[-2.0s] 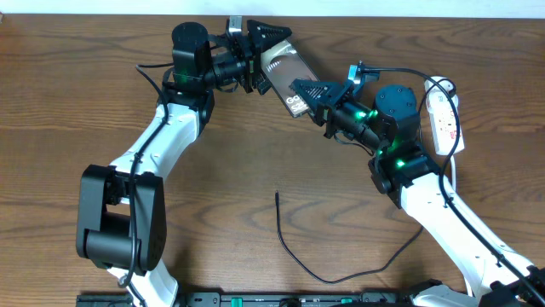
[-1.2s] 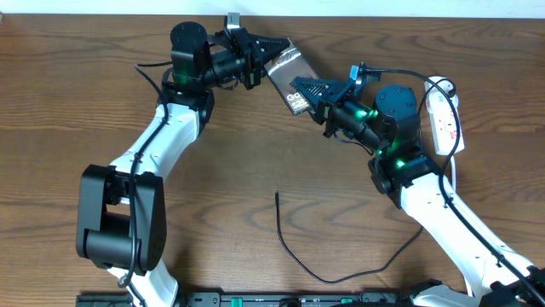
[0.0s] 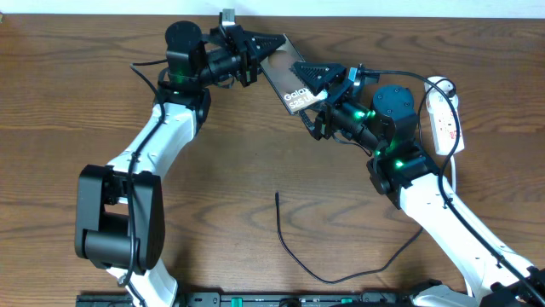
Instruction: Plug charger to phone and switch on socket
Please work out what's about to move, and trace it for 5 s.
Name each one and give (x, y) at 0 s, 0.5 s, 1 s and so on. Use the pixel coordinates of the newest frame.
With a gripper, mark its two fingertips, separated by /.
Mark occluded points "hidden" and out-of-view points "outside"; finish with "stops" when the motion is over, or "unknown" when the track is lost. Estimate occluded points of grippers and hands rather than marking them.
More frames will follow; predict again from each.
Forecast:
Galaxy smartphone: (292, 74) (219, 59) (198, 79) (197, 83) (195, 86) (187, 85) stops
black charger cable: (404, 246) (404, 246) (404, 246) (404, 246) (404, 246) (404, 246) (404, 246) (404, 246) (401, 246) (389, 242) (376, 238)
robot's left gripper: (283, 41)/(283, 40) (210, 29)/(210, 27) (194, 45)/(194, 43) (196, 50)/(196, 49) (194, 50)/(194, 49) (185, 49)/(185, 48) stops
robot's right gripper: (295, 67)/(294, 101) (294, 73)/(298, 105) (286, 111)/(304, 136) (289, 147)/(317, 166) (275, 165)/(314, 174) (270, 185)/(309, 188) (259, 194)/(296, 194) (270, 197)/(291, 197) (274, 201)/(282, 201) (275, 203)/(275, 203) (238, 176)/(238, 176)

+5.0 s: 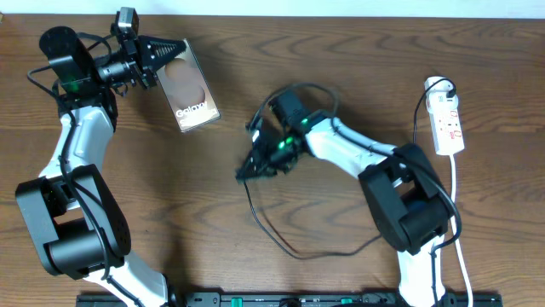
Galaxy smartphone: (187, 85) (188, 80) (188, 75) stops
black charger cable: (376, 238) (369, 230) (362, 223) (358, 218) (355, 214) (352, 211) stops
robot's left gripper: (185, 49)/(185, 48) (183, 44)/(183, 43) (180, 38)/(180, 37) (178, 35)/(178, 34) (180, 38)/(180, 38) stops
robot's right gripper: (238, 176)/(238, 176) (228, 157)/(228, 157) (224, 153)/(224, 153) (217, 138)/(217, 138) (215, 130)/(215, 130) stops

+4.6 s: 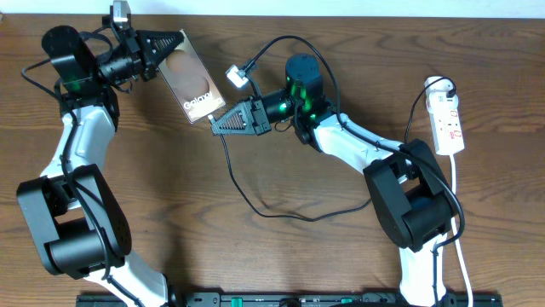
Galaxy smartphone: (191, 77) (191, 77) (191, 77) (191, 77) (188, 75) (189, 75) (182, 75) (174, 77) (177, 80) (180, 83) (206, 105)
black charger cable: (352, 210) (352, 210) (351, 210) (351, 209) (350, 208) (350, 208) (345, 207) (339, 205) (340, 204) (342, 204) (349, 217)
robot's left gripper: (183, 39)/(183, 38) (183, 39)/(183, 38) (183, 39)/(183, 38) (183, 39)/(183, 39) (181, 38)/(181, 37) (181, 37)/(181, 36) (182, 37)/(182, 37) (164, 38)/(164, 38) (165, 40)/(165, 39) (166, 40)/(166, 39) (203, 70)/(203, 69)
robot's right gripper: (214, 128)/(214, 128) (214, 128)/(214, 128) (214, 127)/(214, 127) (213, 126)/(213, 126) (212, 123)/(212, 123) (211, 120)/(211, 120) (211, 119)/(211, 119) (212, 112)/(216, 113) (234, 109)/(246, 122) (257, 127)/(285, 138) (291, 121)/(329, 130)

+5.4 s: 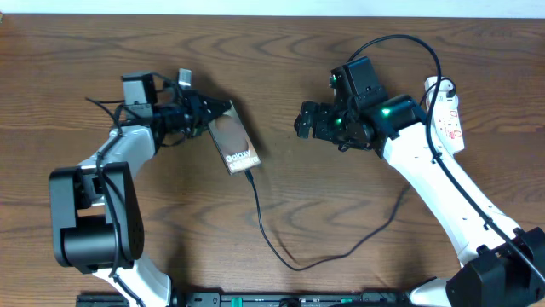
Galaxy smartphone: (232, 138) (245, 156) (245, 170) (244, 176) (242, 180) (242, 182) (240, 183) stops
black charger cable: (363, 241) (369, 255) (369, 261) stops
robot's left gripper: (229, 107)/(230, 106) (245, 125)/(246, 124) (248, 140)/(249, 140) (244, 145)/(245, 145) (242, 154)/(244, 153) (241, 154)/(244, 153) (238, 157)/(246, 152) (236, 160)/(248, 153) (235, 161)/(249, 153) (231, 165)/(246, 157) (227, 167)/(242, 159)
robot's right gripper: (297, 124)/(337, 133) (301, 131)/(341, 140) stops

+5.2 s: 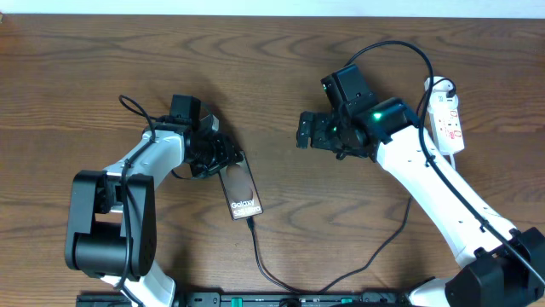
robot's left gripper: (226, 167)/(241, 159) (225, 168)/(241, 160) (221, 172)/(237, 163) (217, 172)/(239, 160) (190, 152)/(223, 148) (172, 129)/(213, 134) stops
robot's right gripper: (299, 135)/(340, 142) (299, 135)/(340, 142) (299, 135)/(340, 142) (299, 135)/(340, 142) (300, 135)/(341, 143) (300, 135)/(341, 142) (300, 134)/(341, 141) (305, 126)/(346, 130) (444, 95)/(488, 110) (498, 107)/(543, 122) (482, 100)/(513, 114)

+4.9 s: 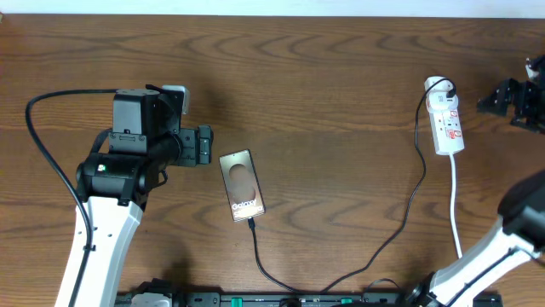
robot's right gripper: (481, 105)/(513, 120) (476, 88)/(504, 100) (443, 86)/(469, 96) (439, 92)/(464, 103) (433, 99)/(457, 112) (433, 100)/(457, 112) (430, 99)/(454, 111) (428, 98)/(451, 111) (430, 100)/(454, 114) (468, 97)/(496, 115) (519, 58)/outside

